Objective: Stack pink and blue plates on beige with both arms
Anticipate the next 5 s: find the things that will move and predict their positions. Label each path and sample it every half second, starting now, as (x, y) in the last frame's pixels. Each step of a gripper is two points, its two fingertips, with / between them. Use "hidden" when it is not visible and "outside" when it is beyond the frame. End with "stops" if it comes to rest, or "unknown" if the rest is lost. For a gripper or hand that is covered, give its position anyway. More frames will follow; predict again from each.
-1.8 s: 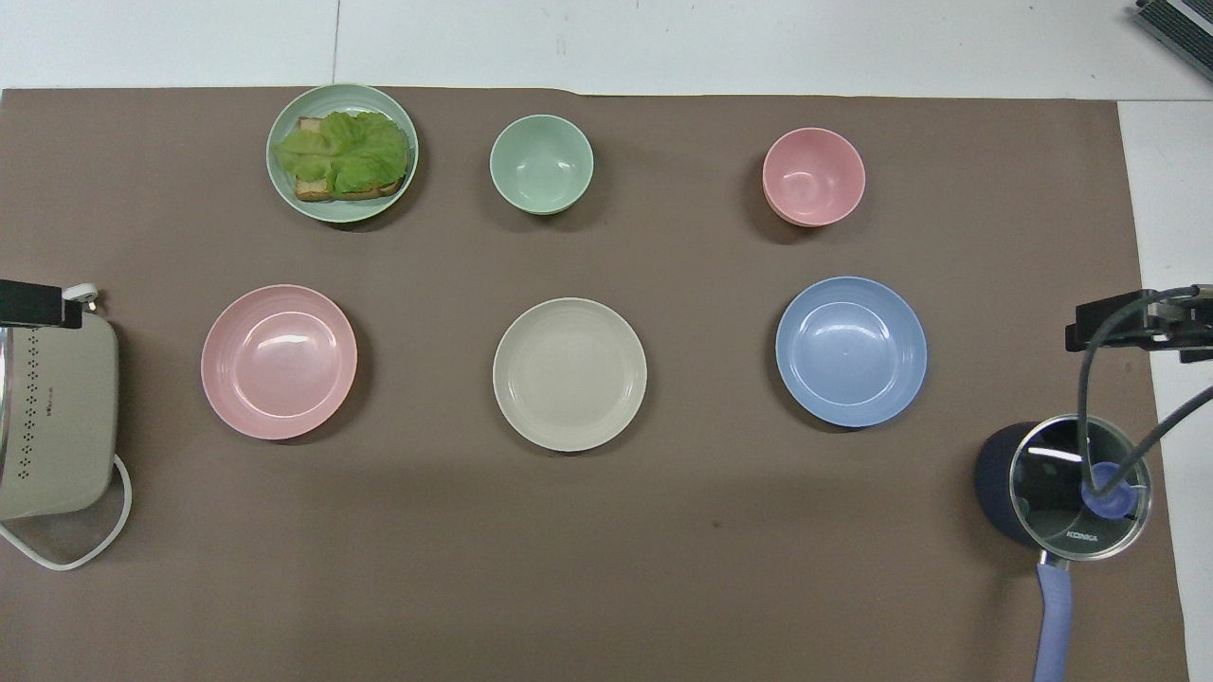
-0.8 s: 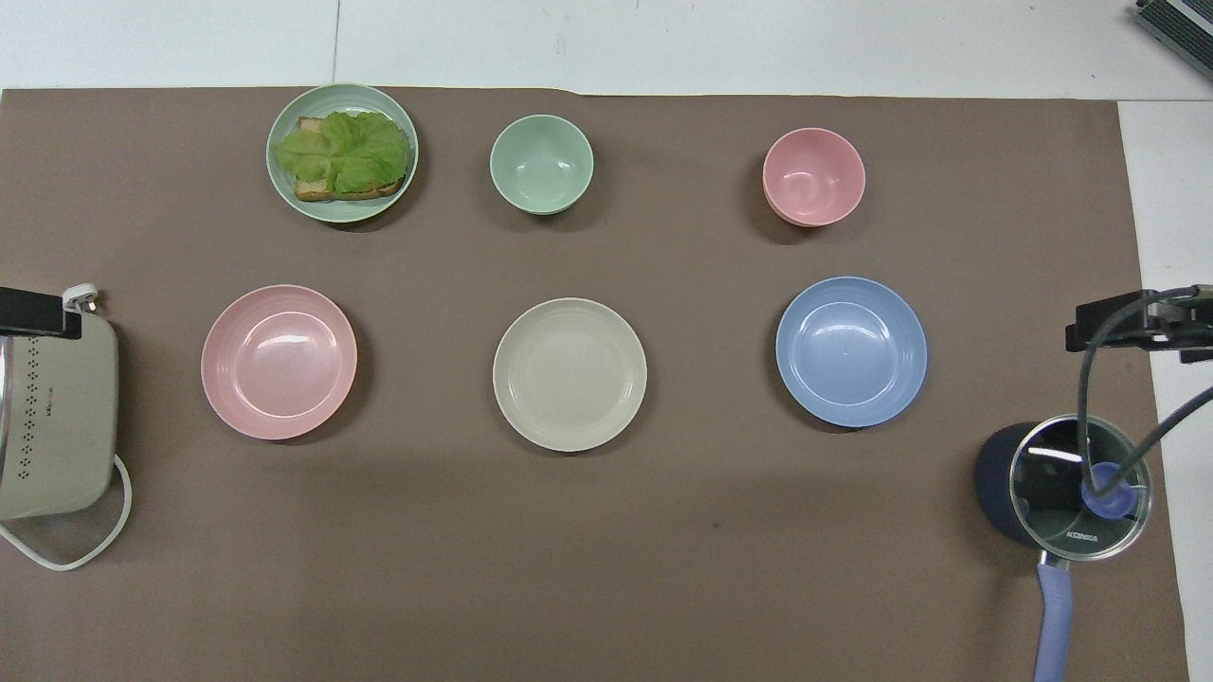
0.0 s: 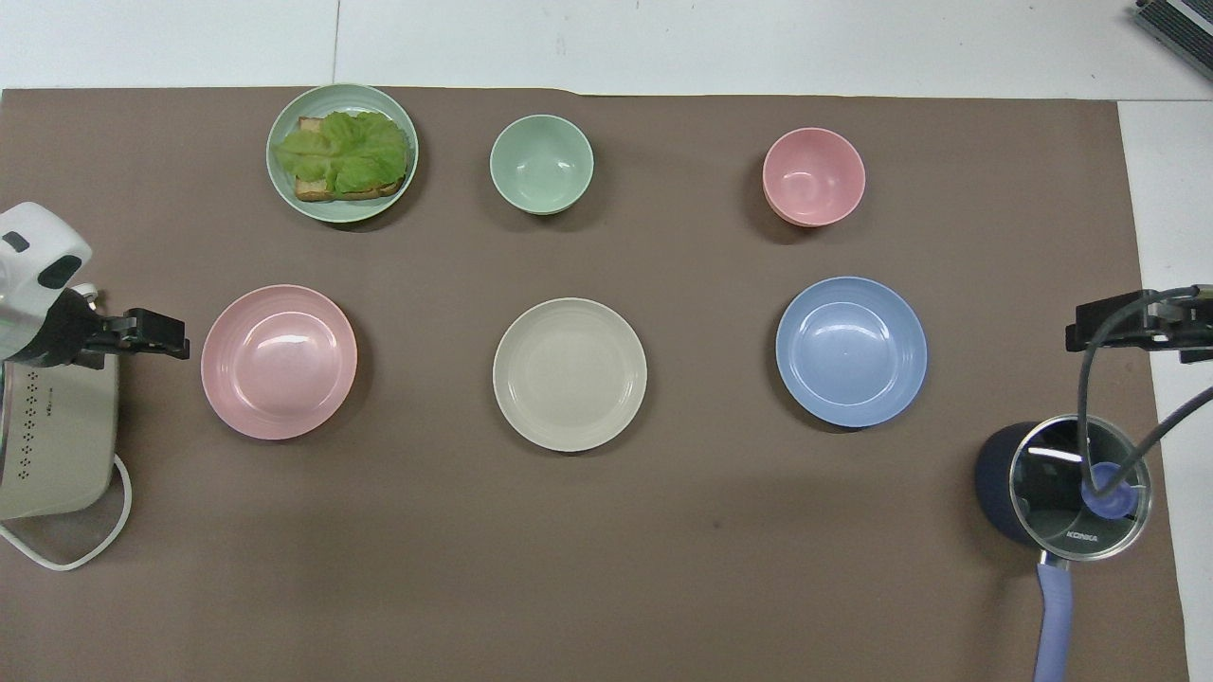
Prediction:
pink plate: (279, 362) (279, 362) (279, 362) (284, 362) (297, 362) (365, 365) (480, 371) (557, 376) (569, 376) stops
robot's left gripper: (179, 347)/(97, 358) (232, 358)/(161, 368) (254, 383)/(186, 393) (233, 383)/(213, 386) (210, 374)/(206, 374) (268, 363)/(264, 363) (407, 375)/(403, 375) (489, 381)/(486, 382) (512, 382)/(485, 383) (478, 347)/(411, 355) (292, 291)/(217, 299)

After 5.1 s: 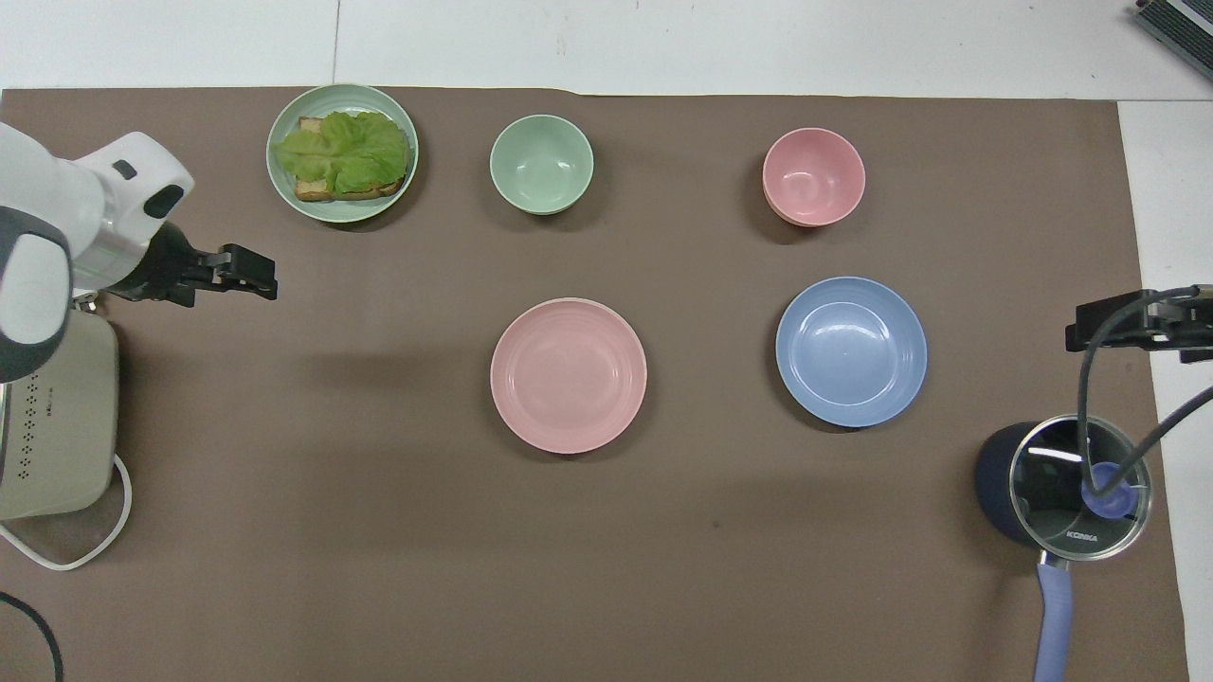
blue plate: (851, 350) (851, 350) (851, 350) (851, 350) (851, 350) (851, 350) (851, 350) (852, 338) (840, 324) (768, 326) (626, 339)
robot's left gripper: (269, 288)/(192, 295) (158, 277)/(61, 282) (132, 279)/(29, 284) (104, 279)/outside (95, 282)/outside stops
robot's right gripper: (1183, 349)/(1076, 339) (1185, 335)/(1078, 329) (1174, 335)/(1070, 334) (1092, 324)/(1002, 326) (1005, 313)/(930, 315) (944, 327)/(882, 328) (939, 330)/(890, 331) (914, 330)/(908, 331) (934, 306)/(931, 306) (852, 304)/(848, 305) (710, 322)/(707, 322)

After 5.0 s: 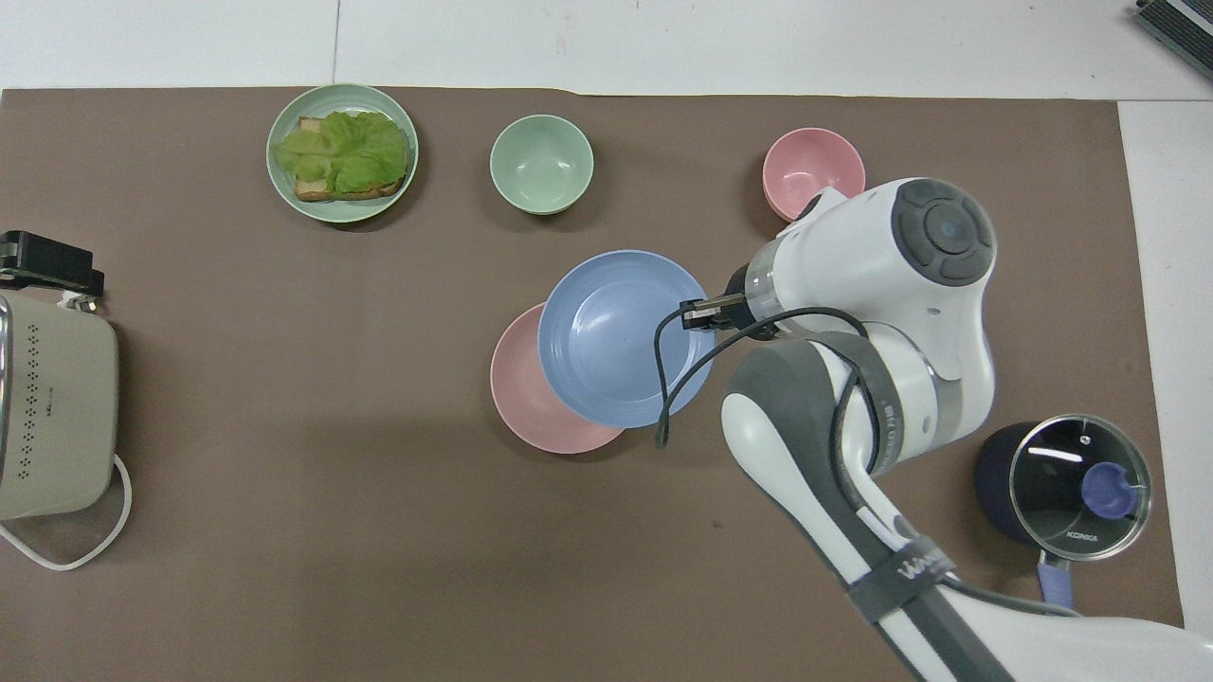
blue plate: (627, 339) (586, 354) (580, 367) (576, 375) stops
robot's right gripper: (713, 321)/(709, 322) (665, 337)/(661, 338) (650, 354)/(647, 355) (649, 358)/(646, 358) (665, 346)/(629, 352) (777, 272)/(706, 279) (864, 271)/(783, 270) (975, 264)/(878, 253) (1124, 296)/(1017, 270) (1185, 333)/(1076, 314) (1178, 338)/(1069, 322)

